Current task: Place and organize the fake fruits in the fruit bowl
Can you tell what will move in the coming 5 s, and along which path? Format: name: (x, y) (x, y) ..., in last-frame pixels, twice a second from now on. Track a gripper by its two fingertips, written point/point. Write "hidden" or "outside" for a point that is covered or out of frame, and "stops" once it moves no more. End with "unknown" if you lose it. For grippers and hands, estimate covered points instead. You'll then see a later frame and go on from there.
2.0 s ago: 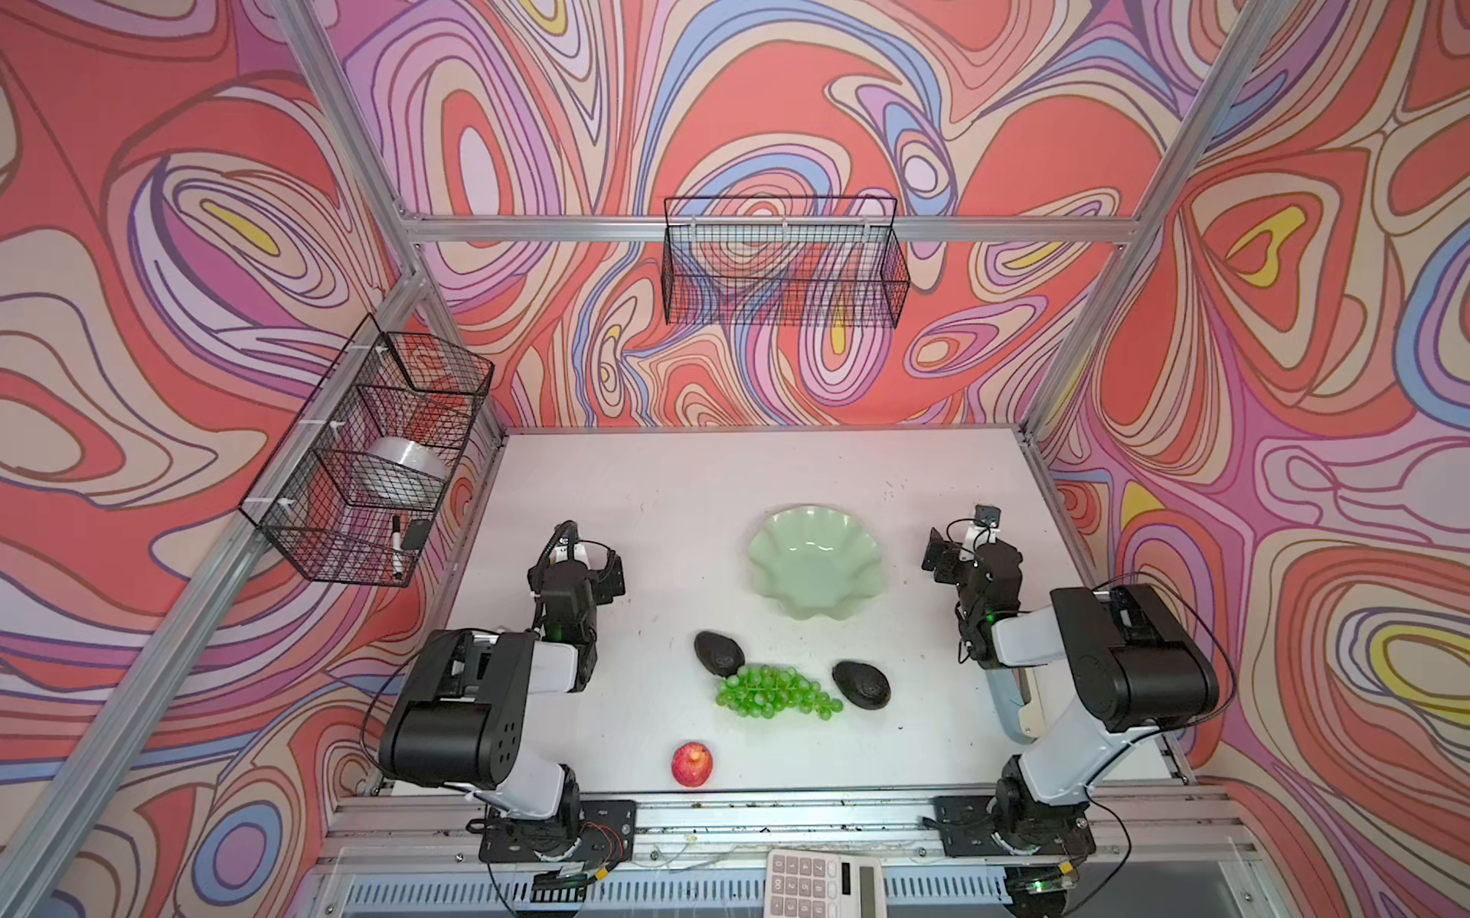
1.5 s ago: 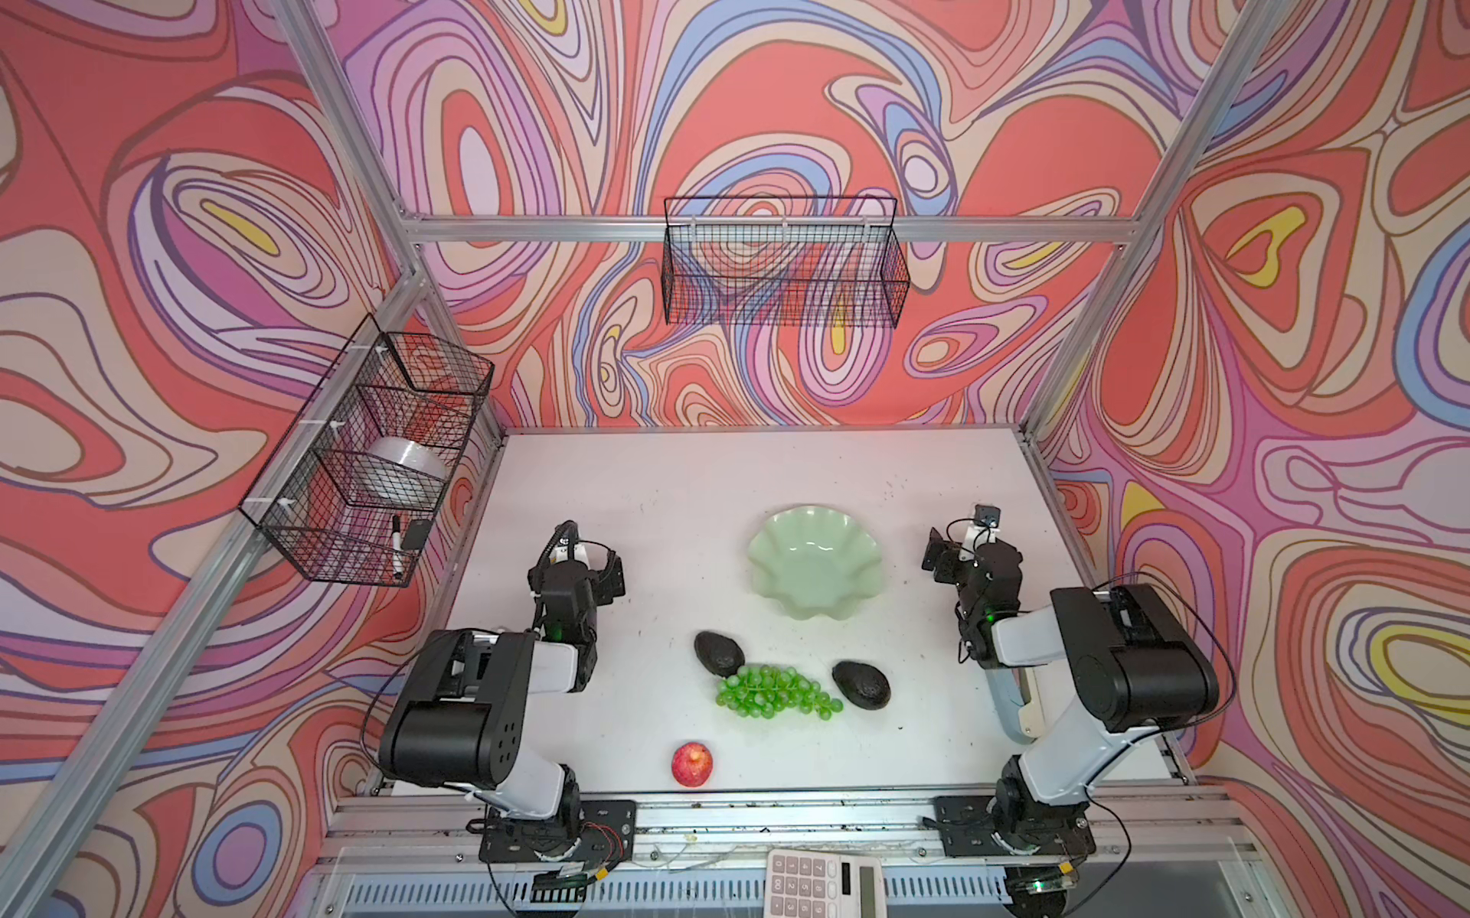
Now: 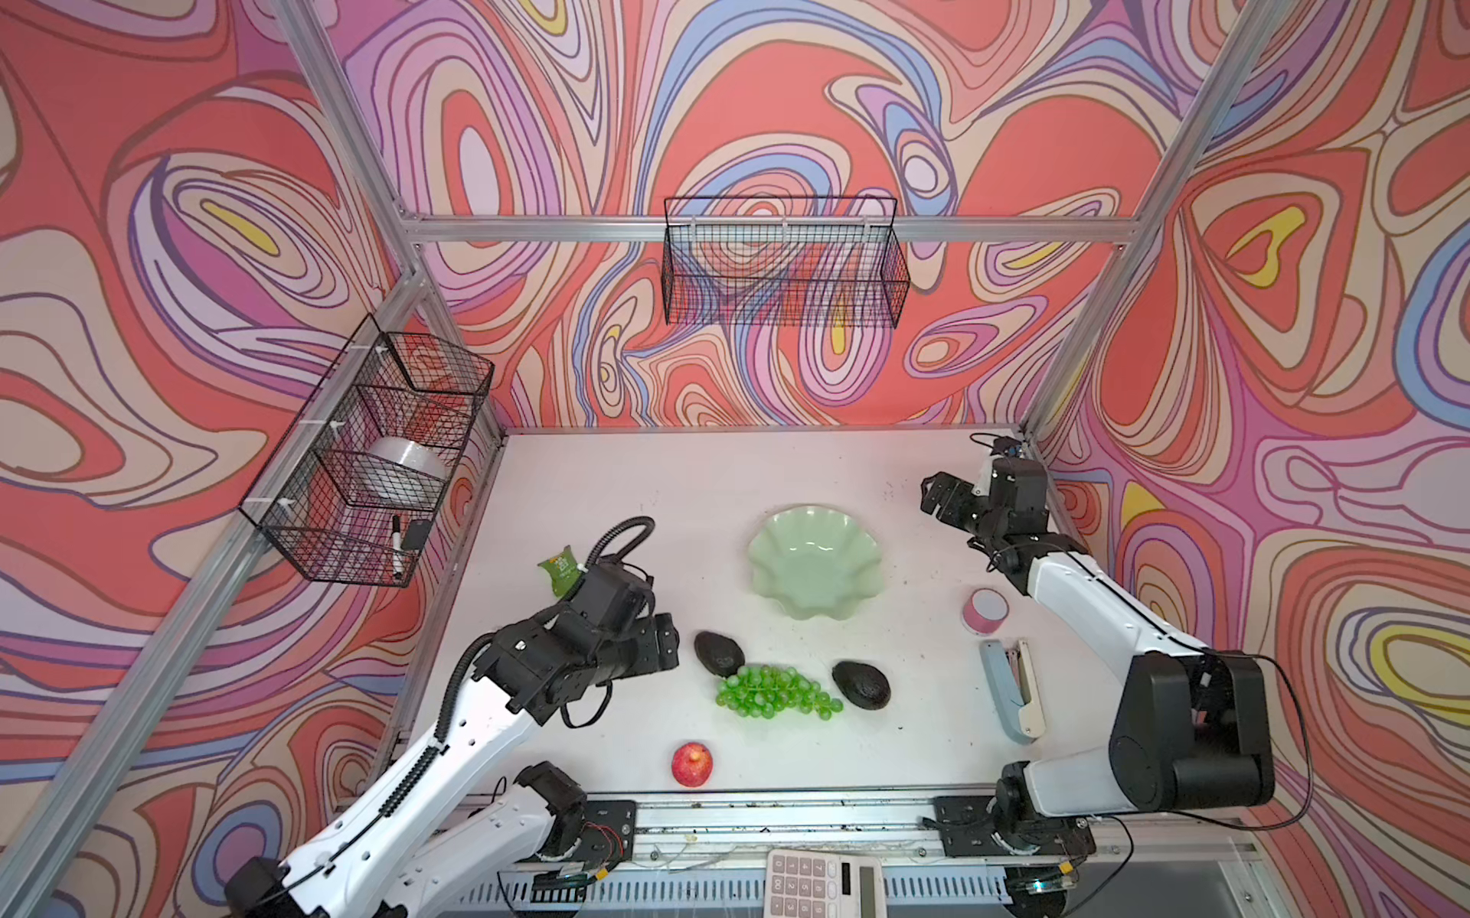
red apple: (691, 764) (691, 764) hidden hidden hidden hidden hidden (806, 555) stops
dark avocado: (861, 684) (861, 684) (861, 684) (861, 684) (861, 684) (861, 684) (861, 684) (861, 684) (861, 684) (860, 684) (874, 656)
robot's left gripper: (620, 649)/(676, 638) (648, 746)/(708, 744) (658, 772)/(712, 768) (674, 755)/(706, 753) (763, 567)/(792, 567) (799, 549)/(824, 552) (795, 560)/(822, 563) (791, 555)/(831, 558) (722, 485)/(775, 481) (614, 514)/(674, 501) (602, 521)/(662, 505)
robot's right gripper: (924, 482)/(971, 500) (921, 493)/(967, 512) (923, 497)/(969, 515) (922, 500)/(968, 519) (927, 504)/(973, 522) (936, 519)/(985, 536) (925, 548)/(969, 562) (862, 609)/(903, 607) (842, 692)/(886, 676) (839, 681)/(876, 669) (864, 651)/(895, 648)

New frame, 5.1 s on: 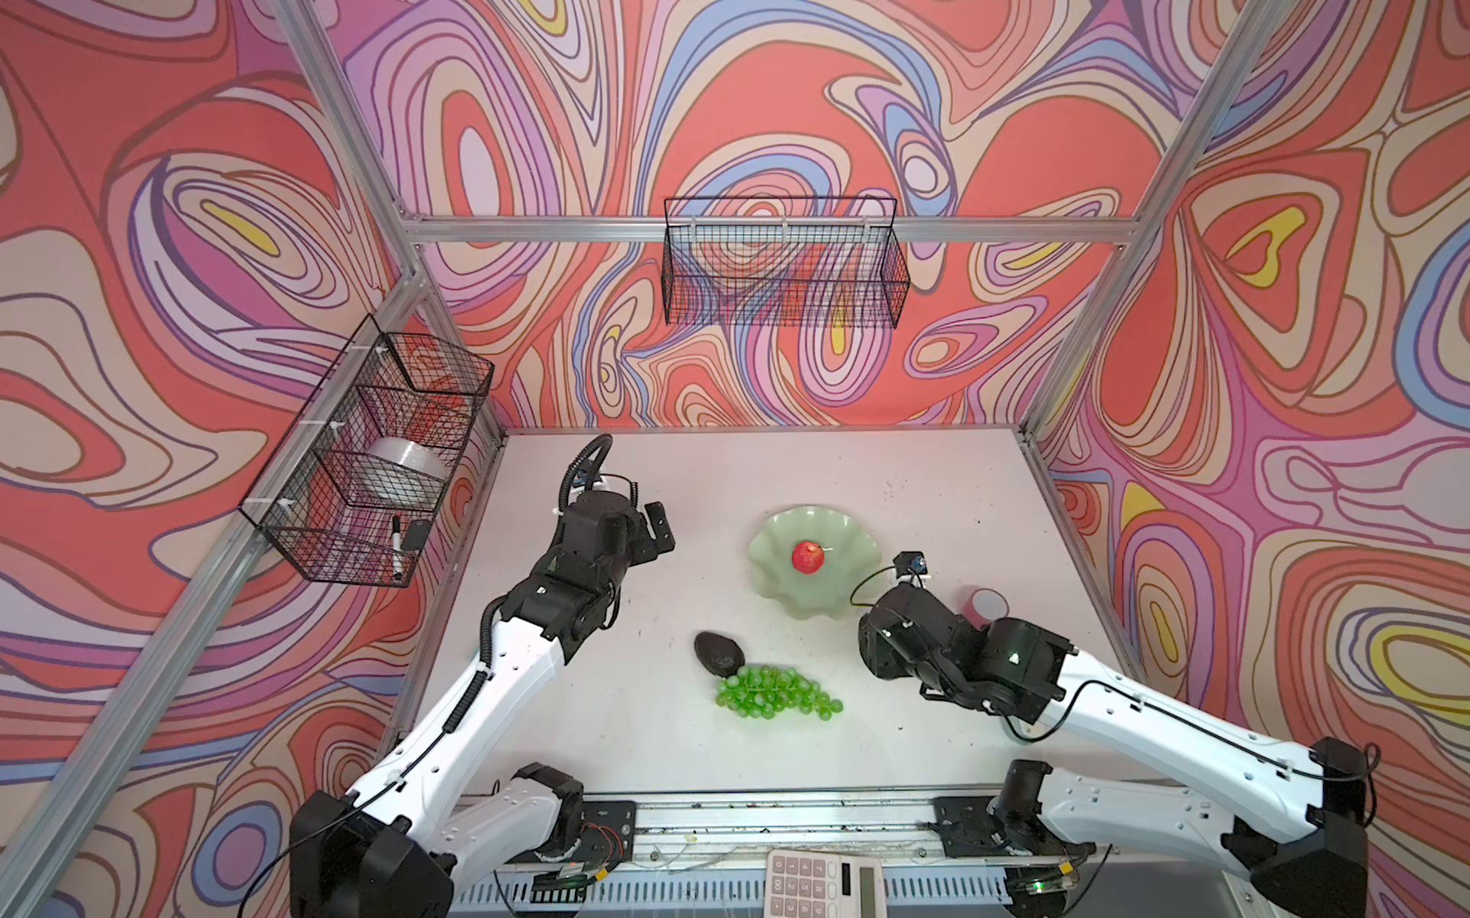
dark avocado: (877, 649) (855, 553) (840, 554) stops
dark avocado: (719, 652) (719, 652) (719, 652) (719, 652) (719, 652) (719, 654) (719, 656) (718, 654) (716, 649) (721, 629) (754, 564)
robot's left gripper: (601, 524)/(660, 507) (594, 559)/(651, 539) (612, 602)/(664, 583) (643, 655)/(691, 634) (668, 671)/(716, 651) (689, 654)/(737, 636) (701, 655)/(735, 643) (708, 601)/(738, 594) (687, 644)/(737, 635) (702, 646)/(731, 642) (750, 556)/(779, 552)
robot's right gripper: (866, 630)/(898, 629) (844, 539)/(872, 541) (830, 540)/(855, 542) (824, 543)/(848, 546) (818, 524)/(856, 529) (851, 496)/(895, 503) (860, 504)/(906, 510) (859, 509)/(906, 515) stops

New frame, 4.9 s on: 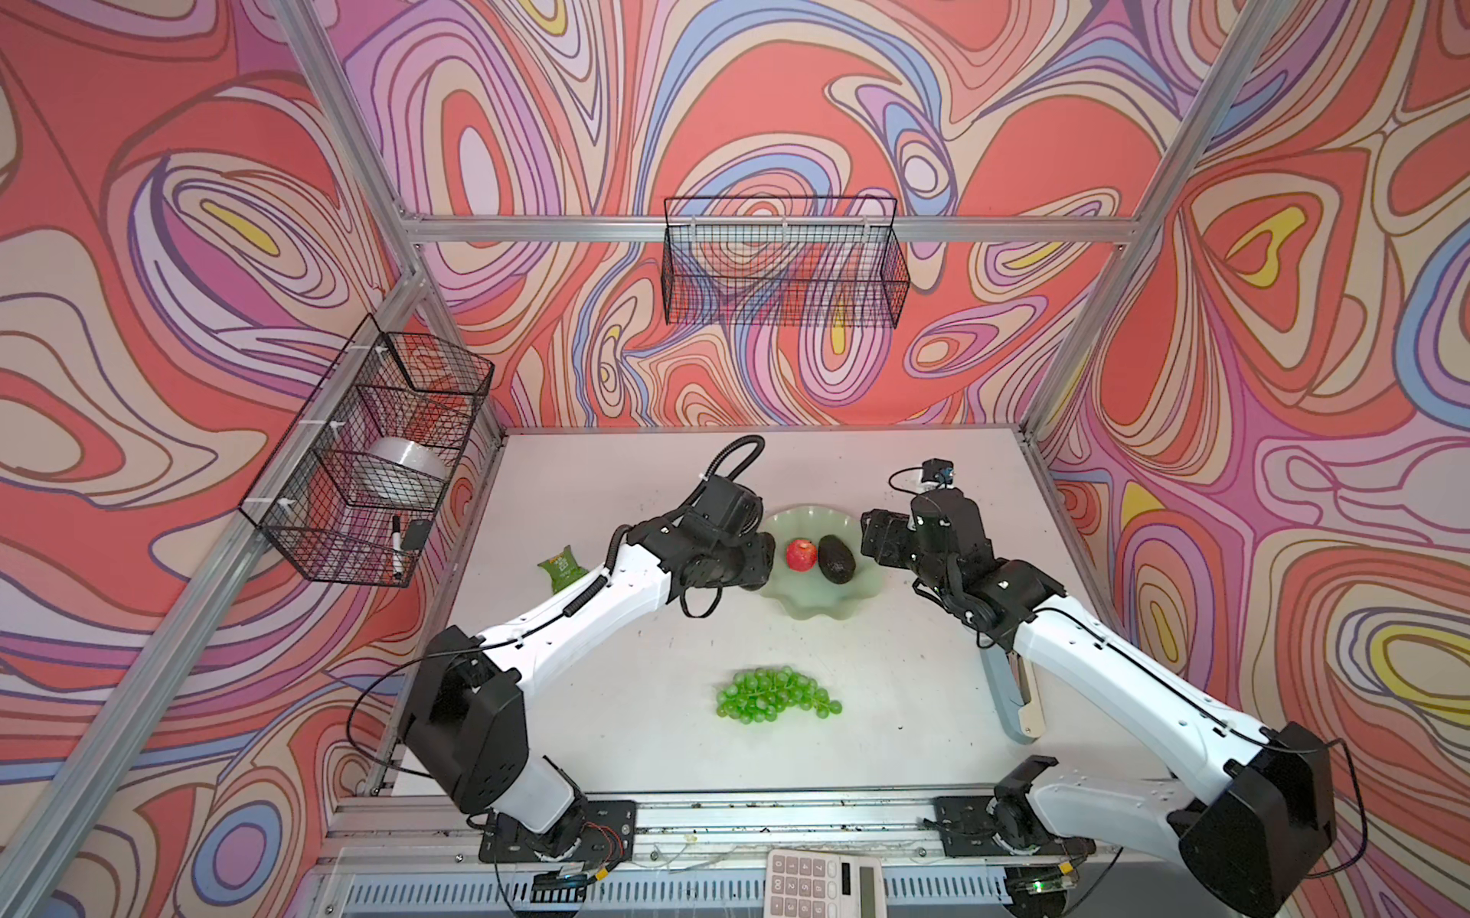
dark avocado: (749, 562) (774, 571) (780, 571) stops
green grape bunch: (776, 693) (776, 693) (776, 693) (776, 693) (776, 693) (775, 693) (772, 693) (772, 690) (776, 680) (782, 612) (817, 560)
robot's left gripper: (739, 566)/(768, 562) (765, 571)/(792, 566) (769, 574)/(801, 565) (772, 573)/(807, 562) (656, 507)/(707, 490) (574, 535)/(630, 509) (573, 542)/(628, 515) stops
robot's right gripper: (864, 516)/(912, 524) (869, 522)/(918, 529) (868, 523)/(918, 531) (867, 525)/(916, 530) (767, 625)/(804, 598) (738, 707)/(764, 668) (730, 709)/(755, 669) (733, 692)/(747, 671) (738, 675)/(747, 663) (746, 599)/(756, 591) (796, 546)/(807, 540)

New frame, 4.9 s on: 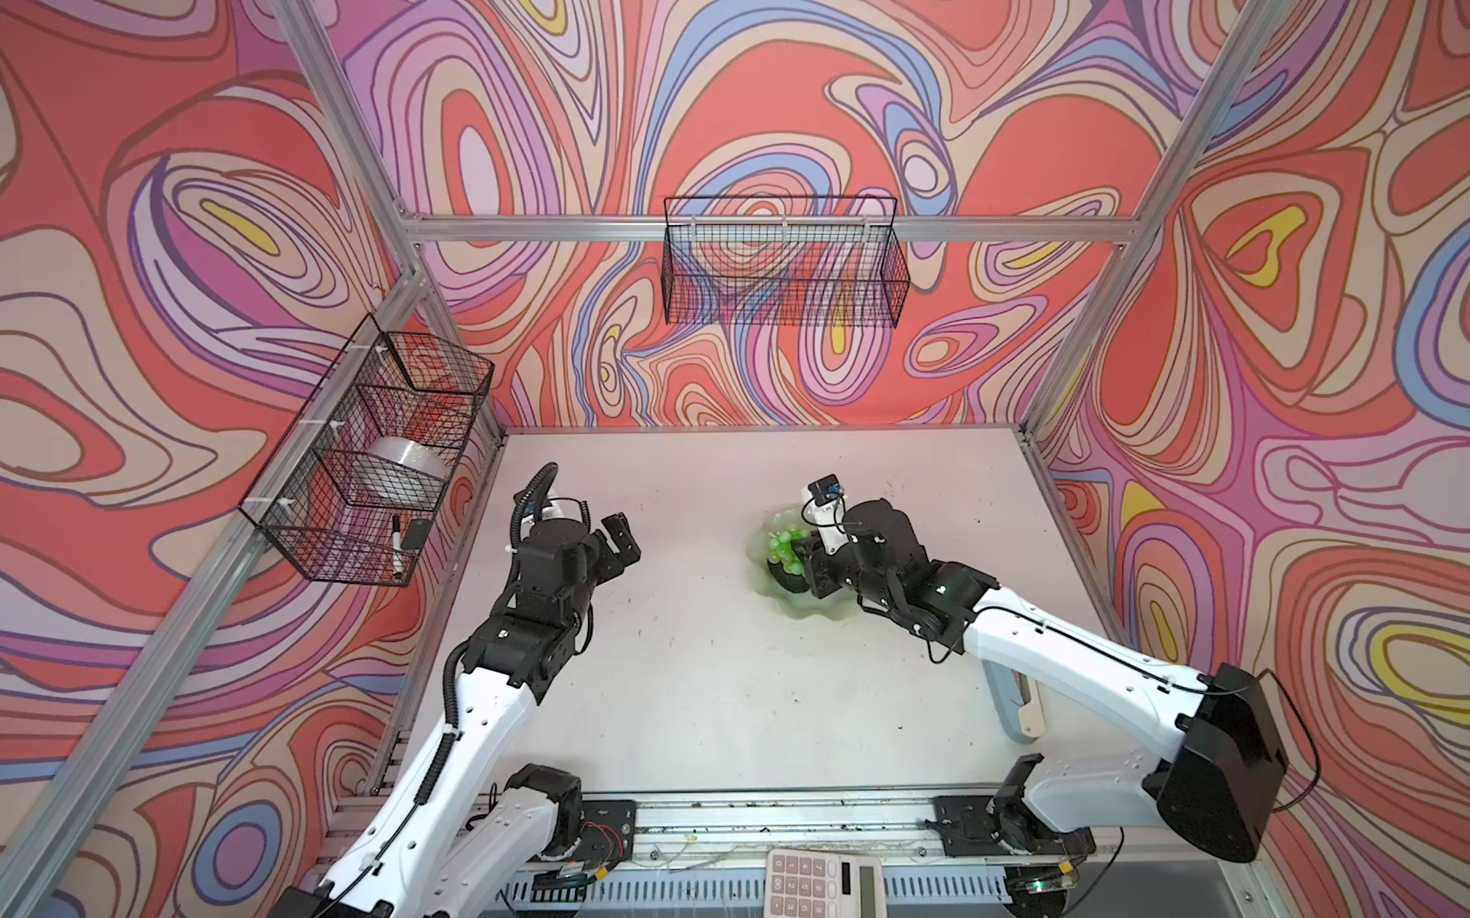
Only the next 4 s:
green grape bunch: (818, 555) (813, 571) (808, 580) stops
robot's left gripper: (565, 545)/(622, 518) (564, 547)/(621, 520) (564, 548)/(620, 521) (564, 549)/(620, 521) (542, 552)/(603, 529) (536, 589)/(594, 582) (544, 574)/(598, 566) (546, 564)/(603, 555) unknown
robot's right gripper: (793, 545)/(804, 539) (789, 562)/(799, 555) (779, 577)/(792, 566) (771, 578)/(804, 554) (843, 497)/(890, 486) (934, 520)/(986, 530) (937, 541)/(990, 547) (932, 529)/(984, 534) unknown

